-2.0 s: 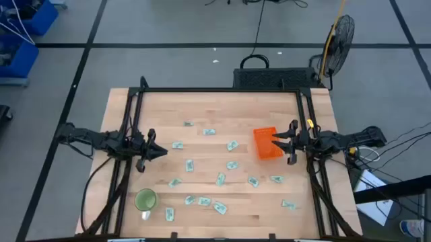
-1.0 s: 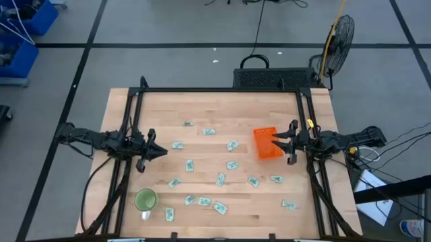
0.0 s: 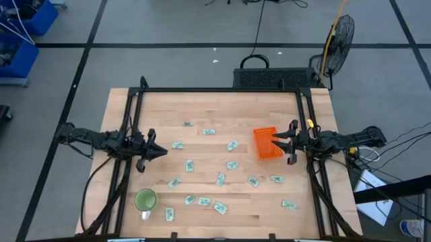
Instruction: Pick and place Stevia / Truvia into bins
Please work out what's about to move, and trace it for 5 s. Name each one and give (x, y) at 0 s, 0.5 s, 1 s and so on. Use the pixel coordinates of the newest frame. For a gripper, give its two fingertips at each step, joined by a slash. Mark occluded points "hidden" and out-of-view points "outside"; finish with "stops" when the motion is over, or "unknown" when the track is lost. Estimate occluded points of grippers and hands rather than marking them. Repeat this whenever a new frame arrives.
robot's left gripper: (168, 152)/(167, 154) (168, 152)/(167, 154) (167, 142)/(167, 144) (164, 127)/(165, 129) (158, 119)/(159, 120) (157, 117)/(158, 119) (163, 125)/(164, 127) (170, 130)/(171, 131) (171, 129)/(172, 131) stops
robot's right gripper: (272, 142)/(272, 136) (272, 141)/(272, 136) (272, 142)/(272, 136) (273, 139)/(273, 134) (272, 135)/(272, 129) (273, 181)/(275, 177) (276, 180)/(278, 175) (277, 179)/(279, 175) (277, 178)/(277, 178) (262, 154)/(262, 154) (267, 138)/(267, 138)

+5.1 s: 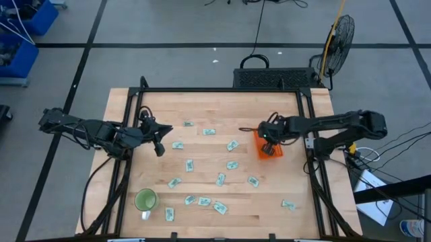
robot's right gripper: (267, 136)/(268, 136) (266, 137)/(267, 135) (263, 133)/(264, 130) (268, 147)/(269, 144) (288, 190)/(289, 187) (287, 208)/(289, 204) (287, 210)/(290, 204) (288, 207)/(289, 205) (288, 199)/(288, 199) (276, 149)/(276, 149) (269, 142)/(269, 142)

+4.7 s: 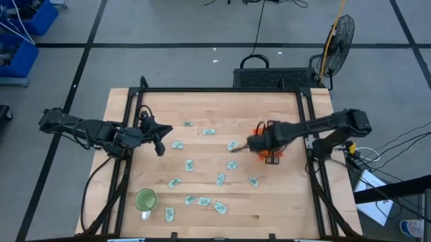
robot's right gripper: (271, 143)/(271, 143) (271, 143)/(271, 143) (270, 143)/(270, 140) (258, 145)/(258, 142) (232, 142)/(233, 137) (233, 143)/(234, 138) (234, 140)/(234, 140) (235, 136)/(235, 135) (233, 141)/(235, 135) (235, 139)/(235, 137) (239, 136)/(239, 136)

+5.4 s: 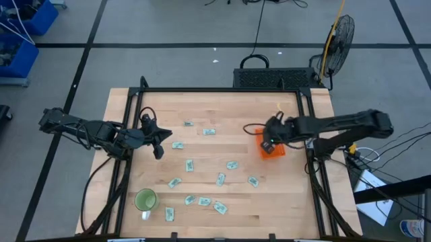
robot's right gripper: (270, 135)/(271, 135) (273, 147)/(273, 147) (267, 146)/(269, 143) (251, 150)/(252, 147) (254, 172)/(254, 169) (253, 181)/(254, 177) (251, 181)/(253, 175) (253, 173)/(253, 173) (274, 145)/(274, 145) (274, 150)/(274, 149) (272, 151)/(272, 148)

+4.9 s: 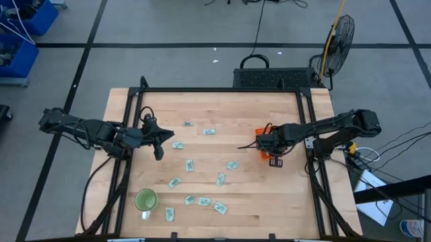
green sweetener packet: (188, 124) (188, 124) (188, 124) (188, 124) (189, 124) (209, 132) (235, 136) (256, 134) (264, 135) (263, 136) (261, 137)
robot's left gripper: (174, 132)/(175, 134) (179, 133)/(180, 135) (178, 119)/(182, 124) (183, 118)/(186, 122) (186, 122)/(187, 123) (210, 131)/(210, 131) (247, 139)/(247, 139) (262, 130)/(262, 130) (259, 129)/(260, 133) (241, 127)/(241, 131) (203, 121)/(203, 126)
robot's right gripper: (272, 151)/(272, 148) (261, 140)/(261, 136) (239, 128)/(241, 124) (239, 127)/(241, 123) (241, 128)/(243, 124) (252, 133)/(254, 129) (258, 129)/(260, 125) (266, 120)/(269, 116) (267, 122)/(269, 118) (265, 127)/(267, 123) (264, 127)/(266, 123)

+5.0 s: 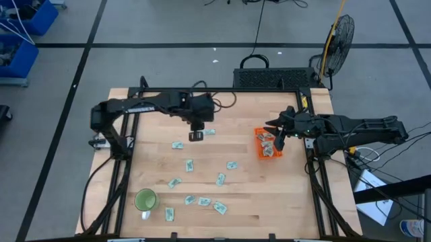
green sweetener packet: (209, 132) (209, 132) (209, 132) hidden hidden hidden (263, 142) stops
robot's left gripper: (203, 121)/(203, 126) (212, 128)/(212, 132) (211, 130)/(212, 134) (219, 132)/(219, 132) (252, 139)/(252, 139) (265, 146)/(265, 146) (262, 141)/(263, 143) (262, 136)/(263, 140) (207, 140)/(207, 144) (185, 147)/(184, 151) (178, 147)/(178, 150)

